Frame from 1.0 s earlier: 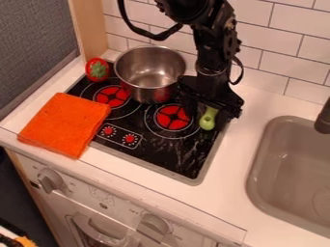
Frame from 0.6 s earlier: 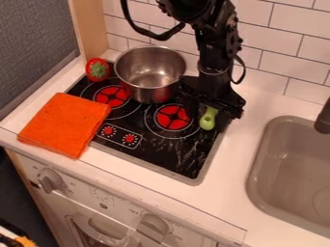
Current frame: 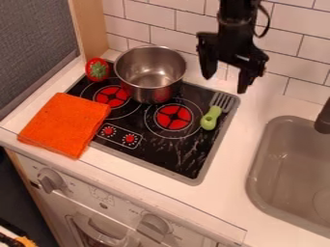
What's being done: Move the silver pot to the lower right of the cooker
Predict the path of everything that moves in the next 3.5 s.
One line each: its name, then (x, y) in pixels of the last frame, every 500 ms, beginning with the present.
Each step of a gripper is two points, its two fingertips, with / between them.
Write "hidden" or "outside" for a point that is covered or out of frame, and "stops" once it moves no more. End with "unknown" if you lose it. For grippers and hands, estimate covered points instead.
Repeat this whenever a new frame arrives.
silver pot: (150, 74) (150, 74) (150, 74) (150, 74) (147, 71) (141, 107) (147, 125) (154, 136)
black robot gripper: (207, 78)/(241, 93) (188, 63)/(219, 78) (182, 77)/(202, 87) (176, 91)/(184, 96) (172, 85)/(178, 90) (167, 130)/(174, 135) (174, 152)/(181, 159) (182, 166)/(189, 173)

